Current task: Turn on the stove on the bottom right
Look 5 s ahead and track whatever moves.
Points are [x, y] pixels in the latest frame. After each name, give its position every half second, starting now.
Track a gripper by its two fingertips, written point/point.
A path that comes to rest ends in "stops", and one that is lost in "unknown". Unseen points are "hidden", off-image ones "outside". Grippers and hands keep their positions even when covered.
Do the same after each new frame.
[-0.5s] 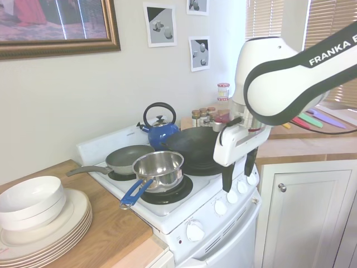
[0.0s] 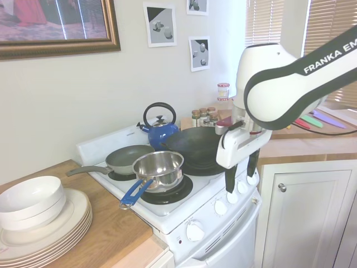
robot gripper: [230, 193]/[250, 177] [239, 191]/[255, 178] [247, 189]/[260, 179] [254, 188]/[264, 179] [260, 183]/[265, 179] [262, 180]/[265, 178] [262, 179]/[266, 176] [260, 177]/[263, 175] [257, 176]/[261, 174] stops

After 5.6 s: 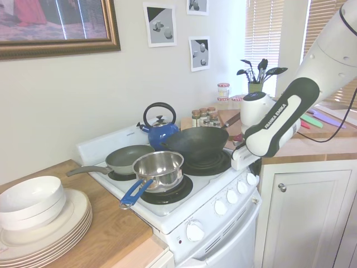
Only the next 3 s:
robot gripper: [255, 177]/[258, 175] [252, 179]/[255, 177] [247, 184]/[250, 182] [249, 186]/[252, 184] [252, 188]/[254, 186] [250, 189]/[253, 187] [248, 189]/[251, 187]

